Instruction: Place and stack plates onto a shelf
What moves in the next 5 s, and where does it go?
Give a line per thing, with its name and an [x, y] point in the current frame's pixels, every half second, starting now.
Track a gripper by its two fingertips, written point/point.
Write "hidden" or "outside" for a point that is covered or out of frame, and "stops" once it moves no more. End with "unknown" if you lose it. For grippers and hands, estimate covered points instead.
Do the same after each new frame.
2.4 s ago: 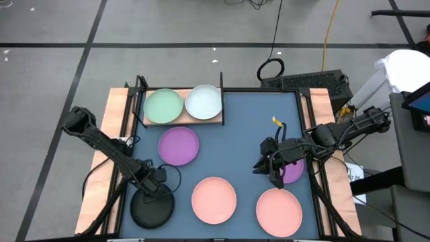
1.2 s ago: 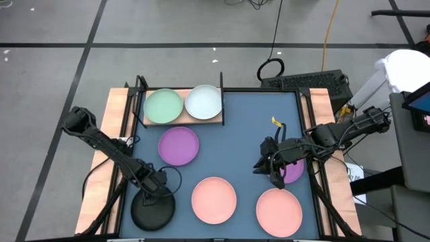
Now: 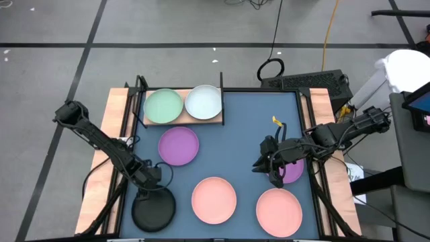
black plate: [154, 210] [159, 210] [173, 194] [189, 173] [199, 140] [194, 113] [187, 93] [177, 88] [170, 92] [166, 98] [163, 102]
robot's left gripper: [151, 182]/[151, 192] [154, 190]/[154, 191] [168, 183]/[168, 184] [176, 154]/[177, 155] [181, 128]/[181, 128] [178, 99]/[179, 99] [169, 80]/[170, 80] [164, 74]/[164, 74] [160, 72]/[160, 72] [160, 82]/[160, 82] [155, 82]/[156, 83]

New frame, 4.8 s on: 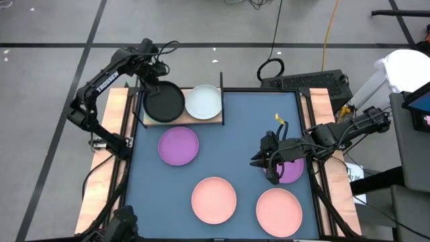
robot's left gripper: [158, 84]/[158, 84] [154, 83]/[155, 84] [153, 86]/[154, 87] [153, 83]/[155, 88] [165, 92]/[167, 96] [176, 121]/[176, 121] [181, 133]/[181, 133] [173, 135]/[173, 135] [170, 126]/[170, 126] stops
robot's right gripper: [250, 164]/[250, 160] [250, 164]/[250, 160] [250, 164]/[250, 160] [250, 164]/[250, 160] [250, 160]/[250, 156] [251, 160]/[252, 156] [255, 164]/[255, 160] [258, 162]/[258, 159] [259, 167]/[259, 163] stops

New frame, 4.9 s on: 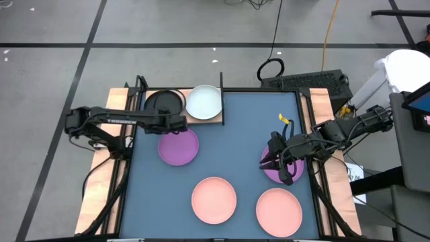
robot's left gripper: [169, 126]/[169, 126] [167, 122]/[167, 122] [178, 126]/[178, 126] [192, 151]/[192, 151] [200, 151]/[200, 151] [195, 137]/[195, 137] [194, 136]/[194, 137] [194, 142]/[194, 142] [191, 146]/[191, 147] [189, 148]/[189, 148] [187, 147]/[187, 148]
robot's right gripper: [260, 168]/[259, 164] [260, 168]/[259, 164] [260, 168]/[259, 164] [260, 151]/[261, 148] [269, 155]/[271, 153] [271, 152]/[274, 151] [271, 137]/[278, 136] [272, 147]/[277, 140] [273, 145]/[274, 135] [272, 142]/[271, 131] [279, 150]/[275, 139]

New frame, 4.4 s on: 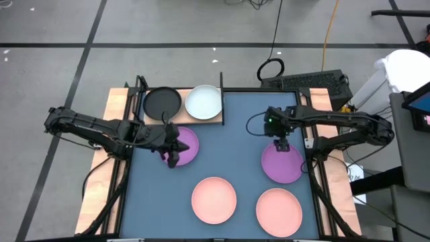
purple plate: [283, 163] [283, 163] [283, 164] [280, 163] [275, 160] [260, 151] [246, 141] [229, 121] [217, 92] [206, 62] [195, 56]
robot's left gripper: [189, 148]/[189, 148] [187, 148]/[187, 148] [187, 146]/[188, 147] [188, 145]/[188, 145] [188, 144]/[188, 144] [188, 144]/[188, 144] [181, 138]/[181, 138] [176, 136]/[176, 137] stops
robot's right gripper: [273, 143]/[272, 132] [277, 148]/[274, 137] [282, 152]/[279, 145] [277, 148]/[277, 147] [273, 141]/[273, 141] [267, 132]/[267, 132] [260, 127]/[260, 127] [246, 117]/[246, 117] [237, 92]/[237, 92] [228, 63]/[228, 63] [216, 56]/[216, 56]

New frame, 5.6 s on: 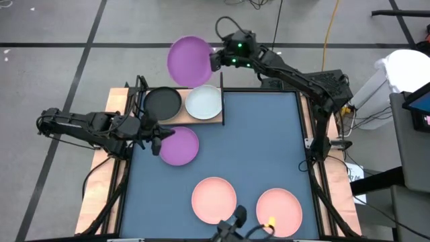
purple plate: [191, 61] [193, 75] [196, 88] [202, 95] [202, 95] [204, 101] [206, 106] stops
robot's right gripper: [211, 55]/[211, 55] [202, 63]/[202, 63] [206, 71]/[206, 71] [209, 77]/[209, 77] [210, 77]/[210, 77] [210, 83]/[210, 82] [209, 80]/[209, 79] [222, 83]/[222, 83] [241, 109]/[241, 109] [238, 115]/[238, 115] [229, 113]/[229, 113]

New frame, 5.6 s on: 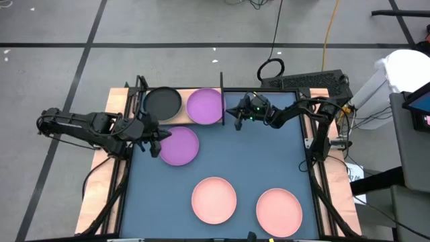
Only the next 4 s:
robot's right gripper: [226, 110]/[226, 110] [226, 110]/[226, 110] [224, 109]/[224, 109] [223, 109]/[223, 109] [222, 106]/[222, 106] [235, 105]/[235, 105] [229, 120]/[229, 120] [215, 128]/[215, 128] [202, 126]/[202, 126]

